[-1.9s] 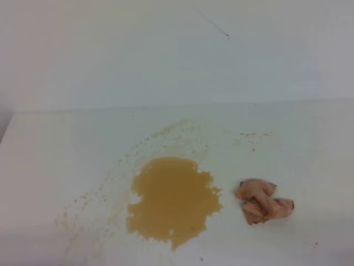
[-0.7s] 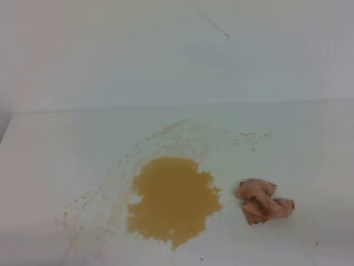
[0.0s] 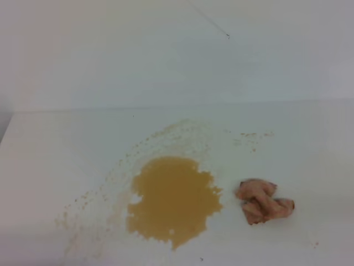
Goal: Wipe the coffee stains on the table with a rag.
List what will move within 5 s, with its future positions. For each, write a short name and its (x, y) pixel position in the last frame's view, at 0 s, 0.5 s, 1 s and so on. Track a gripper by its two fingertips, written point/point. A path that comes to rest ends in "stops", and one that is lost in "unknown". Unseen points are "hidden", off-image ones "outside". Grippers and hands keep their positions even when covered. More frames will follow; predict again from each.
pink rag: (263, 201) (263, 201) (263, 201) (263, 201) (254, 204) (237, 209) (193, 220) (160, 207) (133, 229) (141, 217) (169, 184)
robot's right gripper: outside outside outside (288, 165)/(297, 161) (242, 187)/(273, 167) (240, 202)/(251, 195) (186, 212)/(190, 209) (144, 203)/(148, 199) (113, 209)/(117, 204) (129, 214)/(132, 210) (178, 173)/(181, 171)

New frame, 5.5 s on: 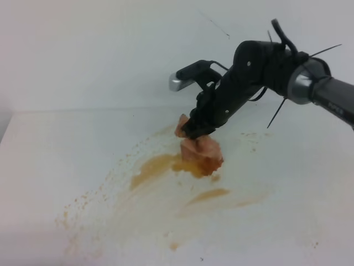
pink rag: (200, 148) (217, 154) (175, 157) (180, 169) (185, 180) (208, 169) (217, 162) (201, 196) (216, 188) (200, 172) (141, 169)
robot's right gripper: (195, 137)/(198, 135) (207, 142)/(211, 140) (168, 157)/(172, 155) (137, 184)/(141, 181) (167, 186)/(170, 183) (206, 164)/(209, 162) (207, 143)/(210, 141) (187, 188)/(190, 186) (201, 193)/(204, 191) (194, 159)/(198, 157) (132, 147)/(135, 144)

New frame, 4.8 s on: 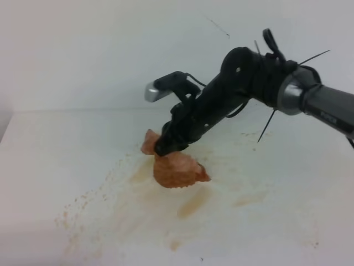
pink rag: (175, 165) (138, 174) (153, 171) (200, 141) (249, 100) (264, 134) (265, 181) (261, 191) stops
robot's right gripper: (158, 145)/(161, 142) (113, 161)/(116, 158) (154, 158)/(157, 155) (209, 140)/(212, 139) (239, 76)/(243, 74) (263, 89)/(268, 87) (262, 149)/(279, 141) (271, 128)/(299, 111) outside outside outside

